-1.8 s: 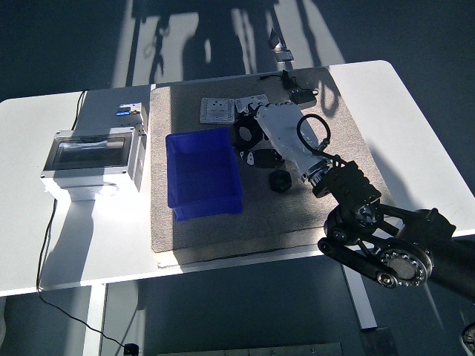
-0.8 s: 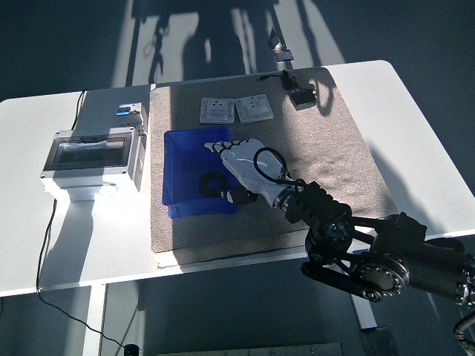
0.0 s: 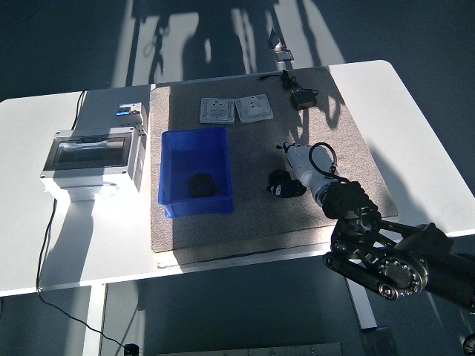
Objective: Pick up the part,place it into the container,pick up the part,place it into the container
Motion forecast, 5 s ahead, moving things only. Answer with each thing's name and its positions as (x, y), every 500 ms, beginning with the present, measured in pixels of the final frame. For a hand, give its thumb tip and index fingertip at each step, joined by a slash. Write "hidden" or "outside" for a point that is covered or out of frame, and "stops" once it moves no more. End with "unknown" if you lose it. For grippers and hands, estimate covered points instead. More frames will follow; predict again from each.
small black hex nut: (280, 181) (280, 181) (277, 166) (227, 154) (209, 165) (217, 183) (219, 189) stops
white and black robot hand: (267, 188)/(277, 147) (270, 197)/(278, 168) (270, 180)/(275, 152) (225, 170)/(225, 138) (207, 180)/(204, 147) (207, 182)/(214, 129) (266, 160)/(292, 106) (359, 134)/(402, 96) (406, 119)/(453, 90) (412, 128)/(458, 101) (410, 127)/(450, 104)

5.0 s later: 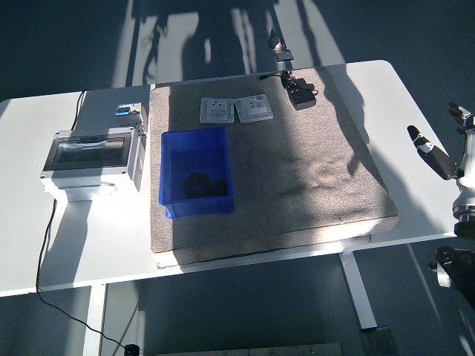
large black hex nut: (197, 186) (197, 186) (197, 186) (197, 186) (197, 186) (197, 186) (196, 186) (194, 173) (199, 181) (200, 162) (271, 173)
small black hex nut: (219, 189) (219, 189) (219, 189) (219, 189) (219, 189) (219, 189) (217, 188) (210, 171) (213, 178) (207, 161) (286, 177)
white and black robot hand: (410, 127)/(450, 104) (420, 114)/(445, 98) (407, 119)/(417, 114) (396, 134)/(404, 132) (404, 113)/(413, 107) (427, 108)/(416, 113) (427, 117)/(415, 124) (419, 121)/(409, 128) (419, 120)/(411, 127) (416, 120)/(410, 126) (419, 125)/(413, 133)
human hand: outside outside outside outside outside (65, 154)/(76, 160) (157, 175)/(186, 189) (180, 174)/(195, 177) (184, 173)/(197, 192) (180, 156)/(192, 175) (257, 177)/(276, 191)

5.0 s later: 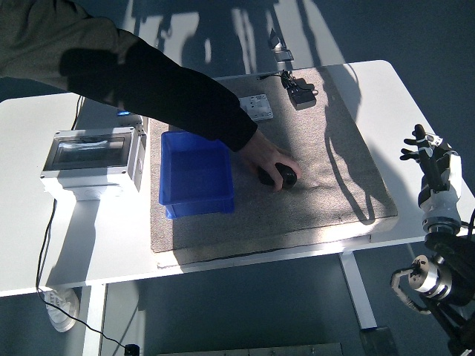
small black hex nut: (286, 177) (300, 171) (308, 168) (308, 168) (308, 168) (308, 168) (301, 162) (252, 150) (207, 177) (213, 169) (209, 165)
white and black robot hand: (419, 125)/(413, 133) (389, 134)/(394, 136) (348, 146)/(361, 137) (305, 159)/(319, 130) (296, 171)/(304, 132) (299, 180)/(306, 149) (291, 172)/(300, 148) (244, 163)/(247, 135) (205, 194)/(199, 163) (205, 194)/(197, 149) (241, 184)/(244, 133)
human hand: (257, 177)/(276, 191) (197, 172)/(207, 179) (161, 169)/(165, 173) outside outside outside outside outside outside outside outside

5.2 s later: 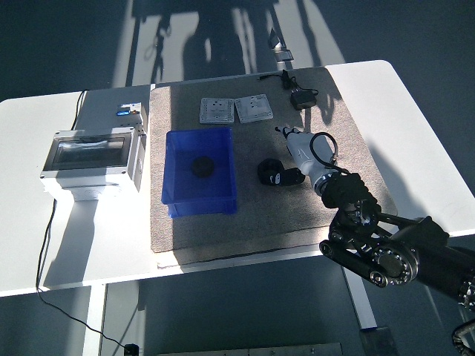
large black hex nut: (271, 172) (271, 172) (270, 174) (270, 143) (254, 142) (217, 167) (202, 181) (192, 182) stops
white and black robot hand: (264, 178)/(275, 129) (262, 194)/(269, 152) (266, 188)/(269, 159) (265, 157)/(274, 129) (251, 157)/(260, 128) (220, 180)/(218, 147) (223, 179)/(221, 129) (280, 158)/(293, 111) (354, 156)/(368, 133) (383, 152)/(381, 141) (415, 144)/(395, 144)

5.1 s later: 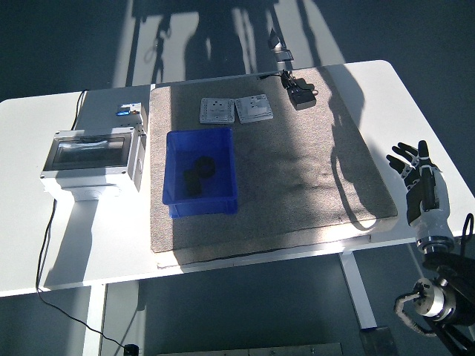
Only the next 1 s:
white and black robot hand: (422, 142)/(399, 145) (424, 147)/(399, 152) (433, 148)/(405, 153)

